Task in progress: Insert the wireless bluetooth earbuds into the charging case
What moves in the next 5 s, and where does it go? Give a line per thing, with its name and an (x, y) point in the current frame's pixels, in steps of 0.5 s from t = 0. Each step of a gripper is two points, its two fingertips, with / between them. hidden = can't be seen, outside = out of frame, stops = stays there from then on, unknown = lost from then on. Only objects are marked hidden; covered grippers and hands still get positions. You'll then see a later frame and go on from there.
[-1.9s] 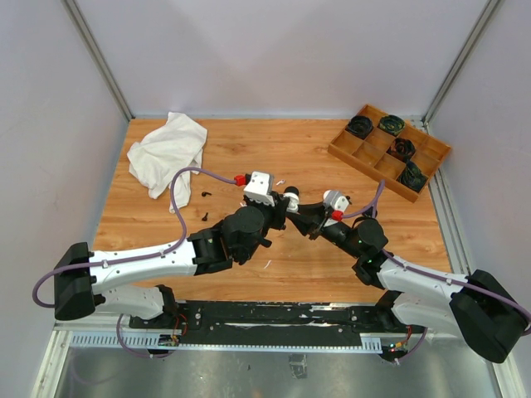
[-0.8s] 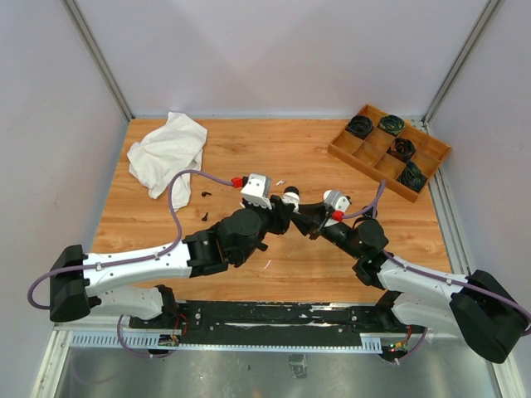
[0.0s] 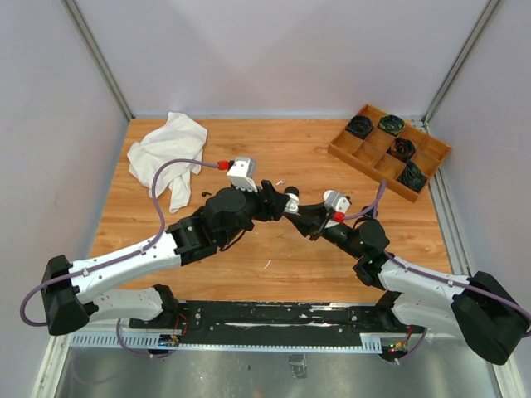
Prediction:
white round charging case: (291, 203) (287, 206) (283, 209) (281, 217) (283, 223) (293, 251) (301, 257) (305, 257) stops
robot's left gripper: (269, 191)/(288, 194) (266, 187)/(283, 197) (277, 203)/(288, 215) (277, 204)/(285, 217) (246, 194)/(266, 200) (221, 213)/(245, 212) (215, 217)/(240, 214) (213, 217)/(238, 213) (206, 219)/(230, 213) (212, 219)/(235, 214) (215, 220)/(238, 215)
robot's right gripper: (284, 212)/(288, 206) (280, 219)/(283, 213) (278, 220)/(280, 214) (277, 224)/(279, 217) (280, 230)/(283, 225) (295, 262)/(299, 259) (299, 265)/(304, 263) (306, 263)/(317, 259) (317, 229)/(337, 224) (320, 201)/(342, 198) (322, 202)/(339, 200)

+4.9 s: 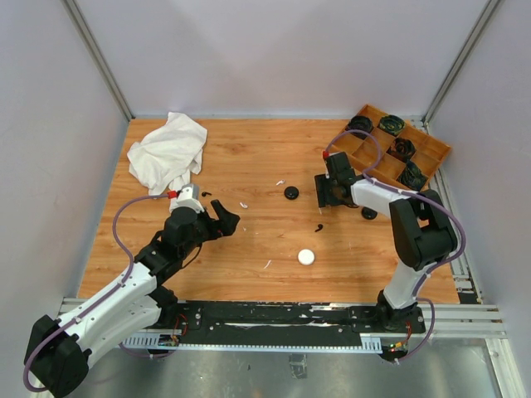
white round charging case: hidden hidden hidden (292, 204) (282, 208) (279, 210) (275, 207) (274, 205) (277, 208) (279, 213) (280, 215)
robot's left gripper: (215, 220)/(237, 215) (219, 223)/(241, 219) (229, 218)/(250, 214) (244, 207)/(262, 204) (266, 210)/(277, 210) (271, 209)/(279, 209) (271, 204)/(275, 205) (268, 200)/(272, 204) (273, 201)/(275, 208) (276, 209)/(277, 217) (277, 213)/(278, 221)
robot's right gripper: (322, 203)/(339, 200) (323, 198)/(337, 197) (312, 199)/(326, 196) (286, 208)/(298, 198) (274, 215)/(284, 202) (271, 218)/(281, 204) (270, 221)/(282, 201) (279, 225)/(292, 200) (279, 234)/(286, 210) (276, 228)/(280, 210) (276, 226)/(277, 216)

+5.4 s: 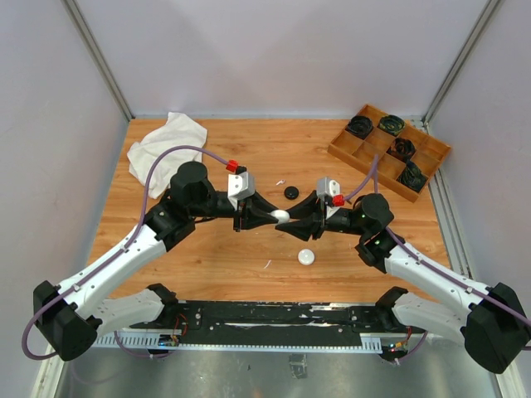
white round charging case: (280, 216) (280, 216) (280, 216) (280, 217) (281, 217) (281, 215) (281, 216) (285, 216) (289, 213) stops
robot's left gripper: (278, 213)/(278, 220) (277, 211)/(278, 219) (278, 211)/(278, 219) (278, 211)/(278, 220) (274, 199)/(279, 219) (271, 190)/(278, 211) (263, 181)/(276, 200) (252, 186)/(268, 195) (244, 188)/(261, 190) (243, 196)/(260, 197) (242, 201)/(258, 202)
robot's right gripper: (276, 227)/(276, 216) (276, 226)/(277, 216) (277, 225)/(277, 217) (276, 227)/(276, 219) (276, 226)/(276, 219) (277, 226)/(278, 219) (279, 226)/(280, 220) (284, 226)/(286, 220) (287, 221)/(290, 216) stops

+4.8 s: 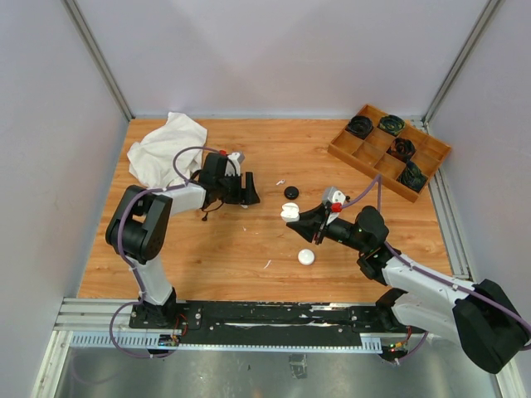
white earbud: (243, 205) hidden hidden (244, 209) (244, 209) (244, 210) (245, 210) (245, 211) (244, 210) (247, 203) (258, 197)
robot's left gripper: (242, 199)/(259, 200) (240, 207)/(256, 207) (237, 211)/(251, 211) (239, 196)/(250, 197) (243, 201)/(251, 202) (244, 205)/(250, 206) (244, 205)/(250, 206) (245, 206)/(250, 207) (243, 208)/(246, 209) (247, 191)/(250, 192) (258, 187)/(261, 188)

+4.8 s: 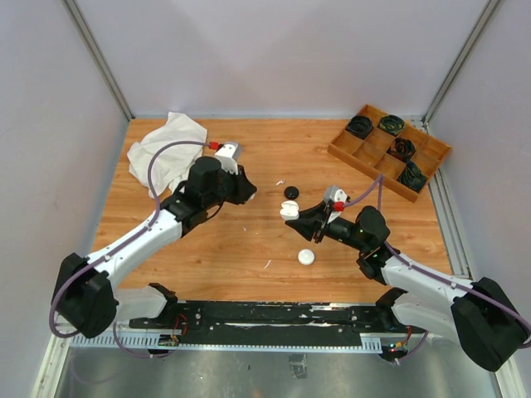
white round charging case: (290, 211) (289, 208) (289, 207) (290, 207) (291, 208) (292, 208) (292, 207) (294, 206) (300, 205) (307, 204) (310, 204)
white earbud: (252, 197) (268, 198) (282, 199) (286, 202) (289, 204) hidden hidden hidden hidden hidden hidden
robot's left gripper: (253, 187)/(256, 188) (270, 187)/(273, 189) (281, 195)/(283, 197) (287, 198)/(289, 200) (286, 199)/(288, 201) (288, 200)/(290, 202) (286, 200)/(290, 203) (281, 199)/(289, 208) (269, 184)/(283, 190) (274, 170)/(289, 176) (279, 171)/(291, 176)
robot's right gripper: (287, 220)/(289, 214) (285, 216)/(288, 210) (285, 216)/(287, 210) (286, 216)/(288, 210) (286, 217)/(289, 211) (287, 217)/(289, 211) (287, 217)/(289, 211) (288, 216)/(291, 210) (299, 213)/(303, 207) (304, 212)/(309, 207) (305, 211)/(310, 207)

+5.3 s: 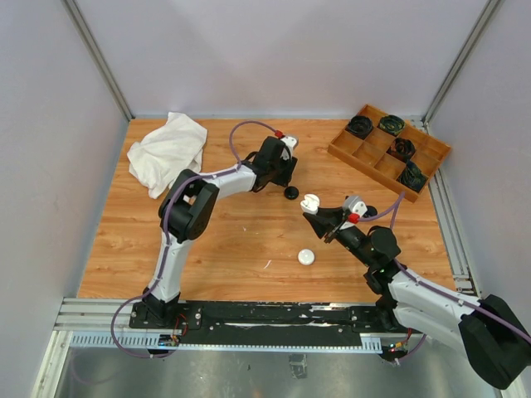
robot's left gripper: (279, 174)/(290, 179) (280, 178)/(285, 180) (267, 196)/(270, 197) (254, 214)/(258, 215) (254, 219)/(263, 220) (255, 229)/(266, 230) (256, 226)/(266, 227) (263, 222)/(273, 223) (260, 223)/(269, 224) stops

